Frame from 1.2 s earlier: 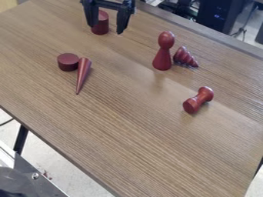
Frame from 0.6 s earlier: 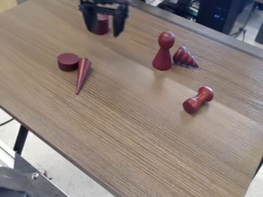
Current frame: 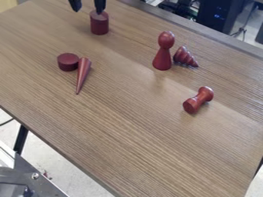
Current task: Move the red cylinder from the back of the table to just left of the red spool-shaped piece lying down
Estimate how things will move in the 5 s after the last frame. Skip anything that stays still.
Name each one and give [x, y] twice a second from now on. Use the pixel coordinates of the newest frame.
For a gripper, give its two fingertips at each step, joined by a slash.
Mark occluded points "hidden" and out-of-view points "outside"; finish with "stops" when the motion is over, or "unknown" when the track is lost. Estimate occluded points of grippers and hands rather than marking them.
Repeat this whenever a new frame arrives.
tall red cylinder: [99, 22] [99, 22] [99, 22] [99, 22] [99, 22] [98, 23] [100, 13] [107, 7] [121, 28] [143, 56] [166, 70]
black robot gripper: [77, 12]/[99, 14] [79, 5]/[101, 7] [84, 8]/[105, 9] [86, 19]/[107, 19] [86, 30]/[106, 30] [85, 32]/[104, 32] [86, 22]/[107, 24] [92, 16]/[115, 20] [105, 38]/[129, 41] [126, 66]/[150, 71] [147, 78]/[169, 87]

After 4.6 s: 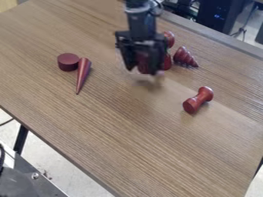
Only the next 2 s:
tall red cylinder: [148, 60] [171, 73] [169, 82] stops
black robot gripper: [130, 70]/[154, 75] [152, 81]/[173, 90] [150, 90]/[174, 100] [147, 76]/[174, 87] [145, 68]/[175, 79]

